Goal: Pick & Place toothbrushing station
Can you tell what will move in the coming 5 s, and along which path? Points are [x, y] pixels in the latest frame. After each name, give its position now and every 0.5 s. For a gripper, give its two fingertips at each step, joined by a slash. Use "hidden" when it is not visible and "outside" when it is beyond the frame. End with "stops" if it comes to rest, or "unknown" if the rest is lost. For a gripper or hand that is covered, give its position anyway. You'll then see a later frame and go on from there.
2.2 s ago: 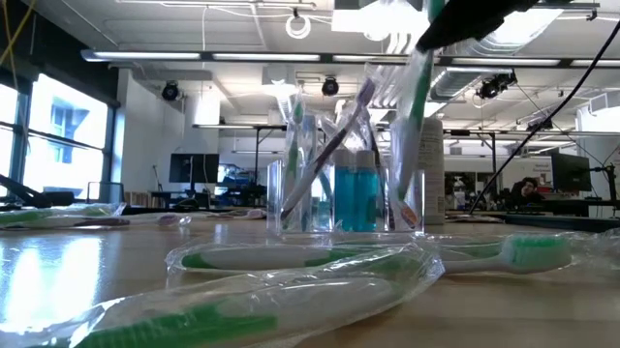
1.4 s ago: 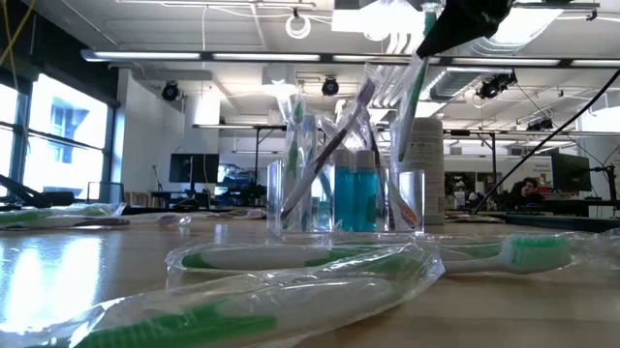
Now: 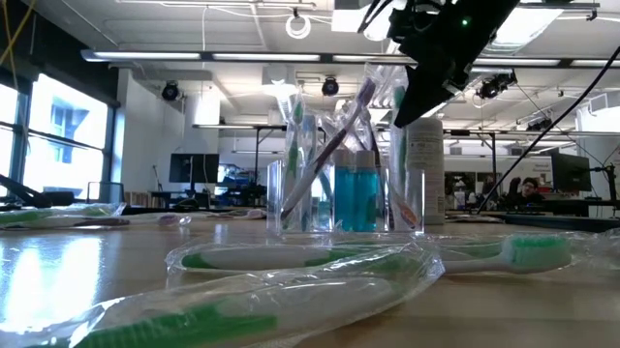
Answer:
wrapped green toothbrush: [400, 158] [403, 156] [407, 155] [419, 157] stops
robot's left gripper: outside outside outside outside outside outside outside [281, 2]/outside [288, 41]/[296, 38] stops
robot's right gripper: [398, 130]/[398, 130] [395, 136]/[398, 136] [393, 107]/[399, 110] [422, 47]/[419, 65] outside/[472, 22] outside outside/[554, 12] outside/[577, 115] outside/[590, 202] outside/[584, 239] outside/[594, 254]

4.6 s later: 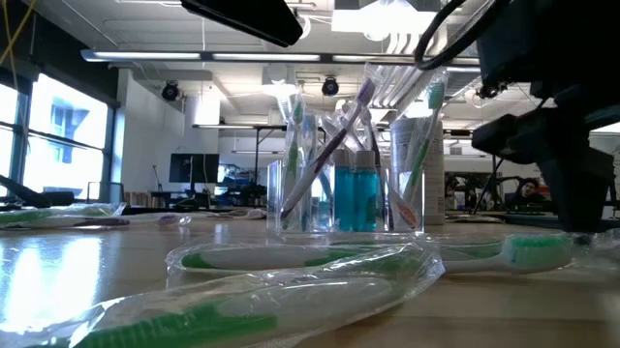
wrapped green toothbrush: [460, 249] [461, 249] [461, 249] [465, 242] [466, 237] [460, 233] [451, 224] [443, 215] [434, 206] [421, 200] [406, 193]
robot's left gripper: [291, 41]/[299, 39] [291, 42]/[299, 39] [291, 41]/[299, 38] [291, 41]/[299, 39] [297, 38]/[307, 36] [367, 132]/[379, 137] [404, 123]/[417, 122] [430, 163]/[446, 157] [434, 184]/[452, 176] [433, 191]/[452, 183] [433, 192]/[451, 183]
robot's right gripper: outside/[585, 250] [618, 256]/[599, 254] [615, 256]/[614, 256] [593, 243]/[593, 243] [579, 220]/[579, 220] [564, 214]/[564, 214] [528, 189]/[528, 189] [512, 176]/[512, 176] [506, 172]/[505, 172] [489, 163]/[489, 163] [470, 150]/[470, 150]

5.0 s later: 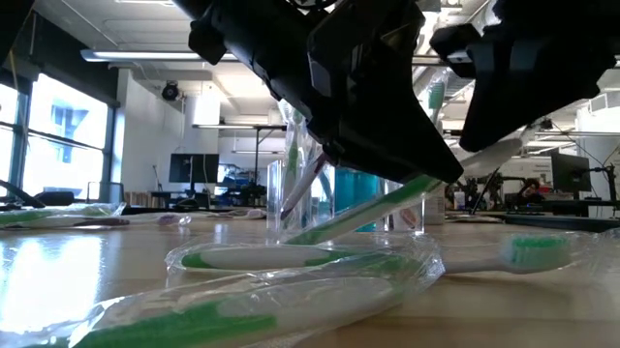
wrapped green toothbrush: [406, 193] [397, 207] [418, 234] [426, 245] [426, 245] [423, 246] [407, 239] [391, 232] hidden [274, 72] [271, 41]
robot's left gripper: [433, 192]/[451, 183] [433, 192]/[452, 183] [433, 194]/[439, 191] [449, 219]/[457, 215] [438, 233]/[454, 223] [419, 280]/[434, 278] [397, 316]/[403, 320] [403, 244]/[403, 244] [365, 27]/[365, 27] [292, 54]/[292, 54] [282, 16]/[282, 16]
robot's right gripper: [470, 150]/[470, 150] [458, 112]/[458, 112] [458, 112]/[458, 112] [468, 123]/[468, 123] [477, 122]/[477, 122] [488, 62]/[488, 62] [504, 1]/[504, 1] [508, 21]/[508, 21] outside outside outside

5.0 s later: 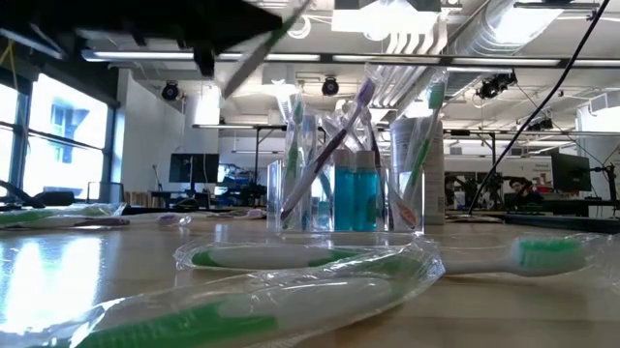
wrapped green toothbrush: [271, 41] [315, 65] [332, 103] [321, 127] [310, 135] [306, 145] stops
robot's left gripper: [282, 16]/[282, 16] [311, 58]/[311, 58] [336, 87]/[336, 87] [334, 111]/[334, 111] [299, 130]/[299, 130] [297, 141]/[297, 141] [296, 155]/[296, 155] [295, 154]/[296, 151] [295, 150]/[295, 135] [262, 135]/[260, 122] [150, 180]/[153, 178]
robot's right gripper: outside outside [586, 1]/[586, 1] [581, 3]/[581, 3] [582, 1]/[582, 1] [583, 2]/[583, 2] [584, 2]/[584, 2] [584, 2]/[584, 2] [583, 2]/[583, 2] [585, 4]/[585, 4] [552, 24]/[551, 24]

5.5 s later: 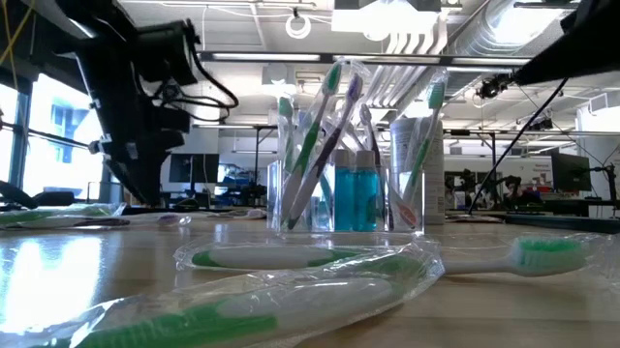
wrapped brown toothbrush: [94, 221] [94, 221] [97, 222] [117, 176] [107, 31] [144, 19] [182, 7] [205, 2] [194, 2] [200, 3] [251, 39]
wrapped green toothbrush: [44, 214] [44, 214] [42, 213] [79, 238] stops
robot's left gripper: [147, 196]/[156, 199] [147, 222]/[155, 226] [144, 231]/[146, 232] [180, 183]/[180, 183] [205, 23]/[205, 22] outside outside outside outside outside outside
robot's right gripper: [515, 76]/[515, 76] [505, 89]/[505, 89] [507, 86]/[507, 86] [512, 102]/[512, 102] [540, 34]/[540, 34] outside outside outside outside outside outside

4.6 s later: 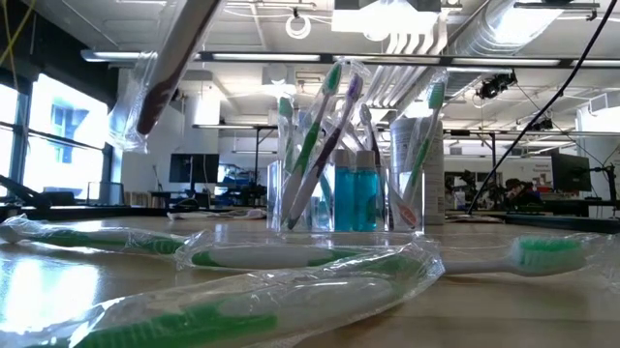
wrapped brown toothbrush: [201, 4] [263, 48] [298, 44] [335, 41] [347, 41] [364, 53] [382, 66] [438, 35] [432, 43] [424, 93] [415, 143]
robot's left gripper: outside outside outside outside outside outside outside outside [397, 36]/outside [386, 55]/[403, 10] [385, 57]/[402, 13]
robot's right gripper: outside outside outside outside outside outside outside outside outside [407, 45]/[408, 46] [396, 90]/[397, 91]

